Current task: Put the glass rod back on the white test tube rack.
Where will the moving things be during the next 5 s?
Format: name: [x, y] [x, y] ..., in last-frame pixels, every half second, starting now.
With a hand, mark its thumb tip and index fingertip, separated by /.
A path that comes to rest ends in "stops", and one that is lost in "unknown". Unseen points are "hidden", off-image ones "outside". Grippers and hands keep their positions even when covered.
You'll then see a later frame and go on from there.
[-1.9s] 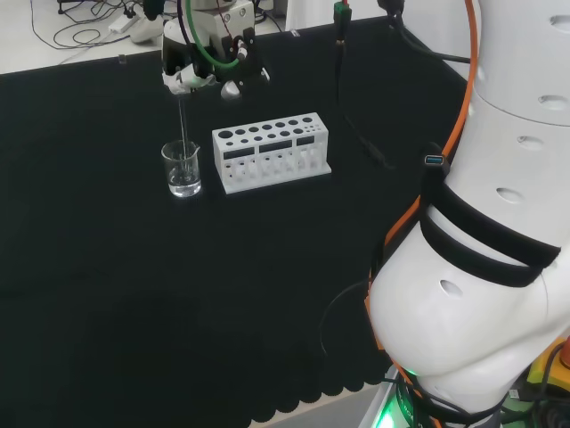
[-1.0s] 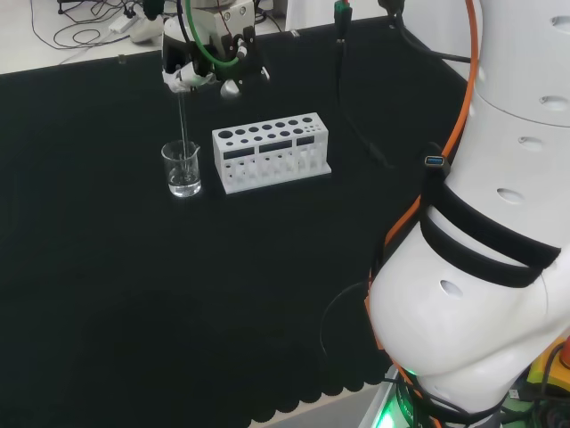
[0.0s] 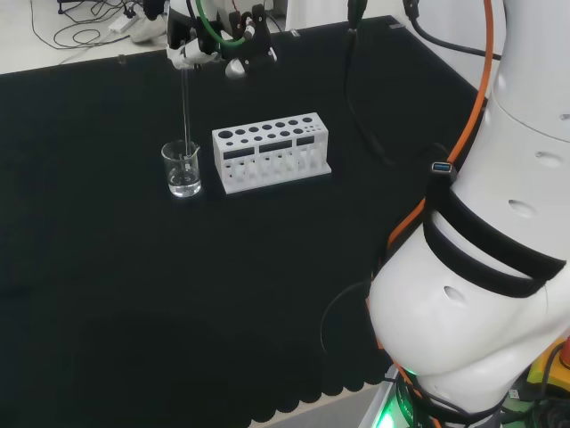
clear glass rod: [186, 106] [190, 88] [211, 76] [236, 65] [252, 61] [255, 62] [249, 65] [248, 68] [251, 67] [254, 67] [255, 72]
five-fingered robot hand: [175, 58]/[187, 64] [180, 40]/[191, 46] [202, 28]/[213, 34] [229, 17]/[240, 24] [245, 15]/[255, 21] [248, 17]/[257, 23] [242, 21]/[252, 27] [241, 23]/[251, 29] [244, 23]/[254, 29] [247, 23]/[257, 29] [248, 29]/[257, 35]

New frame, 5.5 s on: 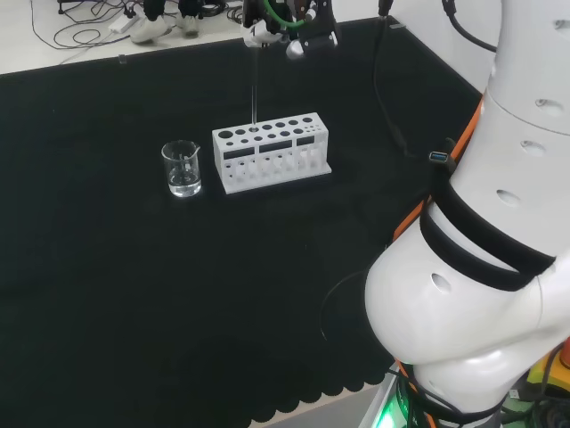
clear glass rod: [255, 78] [255, 85] [251, 93] [250, 100] [250, 106] [250, 112] [251, 115] stops
five-fingered robot hand: [248, 36]/[257, 41] [247, 41]/[257, 46] [242, 49]/[252, 55] [241, 56]/[250, 62] [240, 63]/[250, 68] [239, 69]/[249, 75] [242, 71]/[250, 77] [242, 70]/[250, 78] [237, 67]/[250, 80] [235, 64]/[250, 79] [235, 61]/[250, 78]

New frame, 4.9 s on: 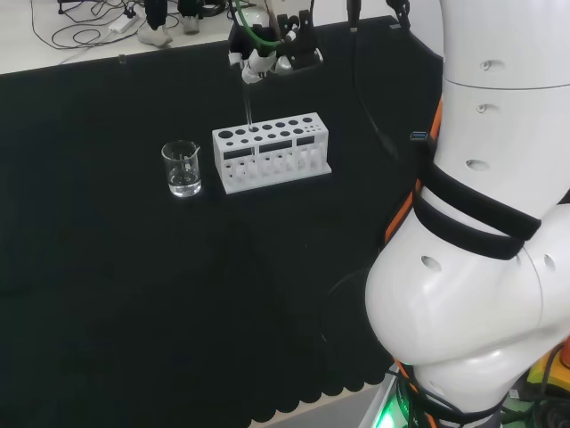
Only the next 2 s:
five-fingered robot hand: [234, 61]/[250, 78] [235, 60]/[250, 78] [239, 46]/[255, 66] [244, 40]/[261, 62] [246, 37]/[263, 60]

